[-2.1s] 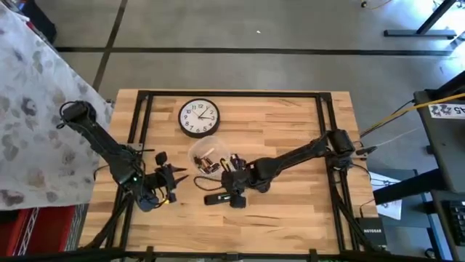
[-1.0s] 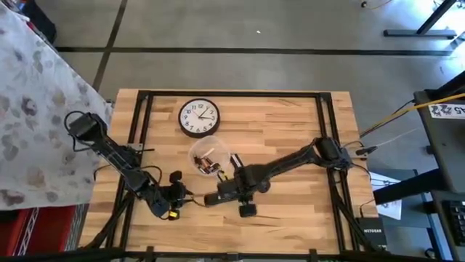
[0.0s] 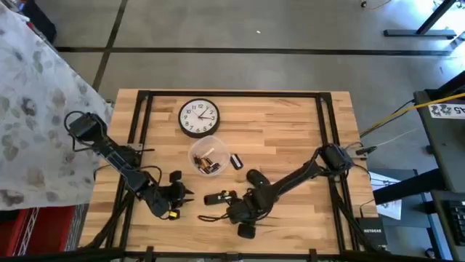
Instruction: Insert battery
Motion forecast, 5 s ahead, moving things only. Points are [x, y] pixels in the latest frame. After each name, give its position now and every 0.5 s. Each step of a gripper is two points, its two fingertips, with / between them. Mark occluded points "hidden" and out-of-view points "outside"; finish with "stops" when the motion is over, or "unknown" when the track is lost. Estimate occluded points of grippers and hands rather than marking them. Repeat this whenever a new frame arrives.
left gripper: [194, 199]/[194, 194] [194, 199]/[194, 192] [195, 198]/[195, 191] [195, 198]/[195, 191] [195, 198]/[195, 191] [195, 198]/[195, 191] [195, 198]/[195, 191] [194, 199]/[194, 193] [193, 206]/[193, 200] [192, 211]/[193, 204] [193, 203]/[194, 196]
right gripper: [230, 201]/[232, 193] [225, 199]/[227, 194] [222, 199]/[225, 195] [222, 199]/[225, 195] [222, 199]/[225, 195] [222, 199]/[224, 195] [223, 200]/[224, 195] [224, 200]/[224, 195] [224, 198]/[222, 194] stops

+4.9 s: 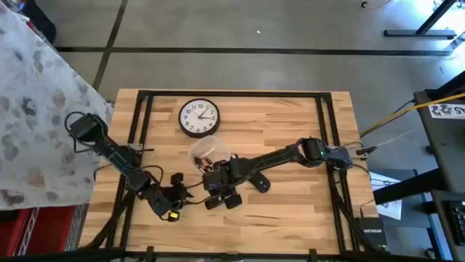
black remote control: [221, 199] [222, 199] [222, 201] [222, 202] [222, 203] [220, 205] [218, 207] stops
left gripper: [193, 203]/[194, 196] [194, 203]/[194, 196] [194, 202]/[194, 196] [194, 201]/[195, 195] [194, 201]/[195, 195] [196, 204]/[197, 198] [200, 208]/[201, 203] [206, 210]/[207, 205] [210, 202]/[210, 197] [208, 202]/[208, 197] [206, 202]/[206, 197]

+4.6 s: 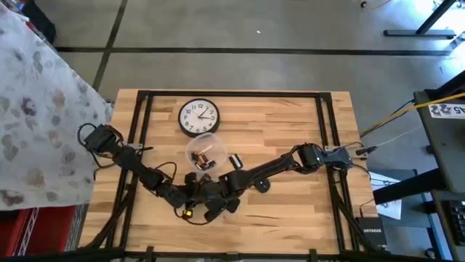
left gripper: [207, 202]/[208, 197] [206, 202]/[206, 196] [204, 202]/[204, 196] [202, 200]/[201, 194] [199, 195]/[198, 190] [199, 192]/[198, 188] [199, 193]/[198, 190] [196, 193]/[196, 190] [192, 192]/[191, 189] [190, 192]/[189, 189] [188, 192]/[188, 189]
right gripper: [217, 205]/[214, 201] [217, 204]/[213, 201] [217, 204]/[213, 200] [216, 203]/[212, 199] [212, 200]/[209, 195] [208, 198]/[206, 193] [203, 197]/[202, 192] [202, 198]/[201, 193] [203, 202]/[203, 196] [206, 204]/[205, 198] [211, 205]/[209, 200]

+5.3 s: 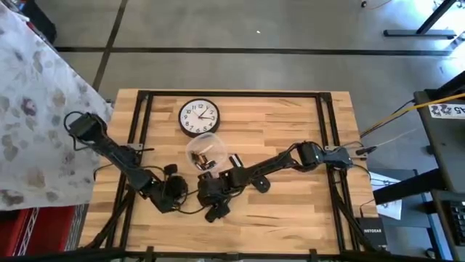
left gripper: [187, 192]/[187, 189] [169, 192]/[168, 189] [157, 190]/[156, 187] [166, 192]/[166, 189] [183, 195]/[182, 192] [187, 196]/[187, 192] [184, 199]/[185, 194] [181, 200]/[182, 195] [178, 202]/[179, 195] [177, 202]/[178, 196] [181, 200]/[182, 195]
right gripper: [214, 205]/[211, 201] [214, 205]/[210, 201] [214, 205]/[210, 201] [211, 203]/[208, 199] [206, 200]/[204, 196] [197, 198]/[196, 194] [185, 194]/[185, 191] stops

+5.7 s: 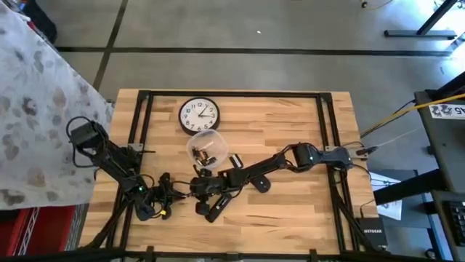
small battery: hidden [187, 196] [189, 200] [192, 205] [193, 208] hidden hidden hidden hidden hidden hidden
left gripper: [187, 197]/[187, 194] [187, 198]/[187, 195] [189, 202]/[189, 199] [192, 207]/[192, 204] [196, 208]/[196, 205] [202, 204]/[202, 201] [207, 200]/[207, 197] [213, 198]/[213, 195] [217, 200]/[218, 197] [222, 203]/[223, 200] [223, 203]/[225, 200]
right gripper: [188, 196]/[188, 192] [209, 198]/[208, 192] [214, 203]/[212, 195] [214, 208]/[212, 199] [214, 211]/[214, 201] [216, 211]/[218, 201] [217, 210]/[222, 200] [218, 210]/[225, 200] stops

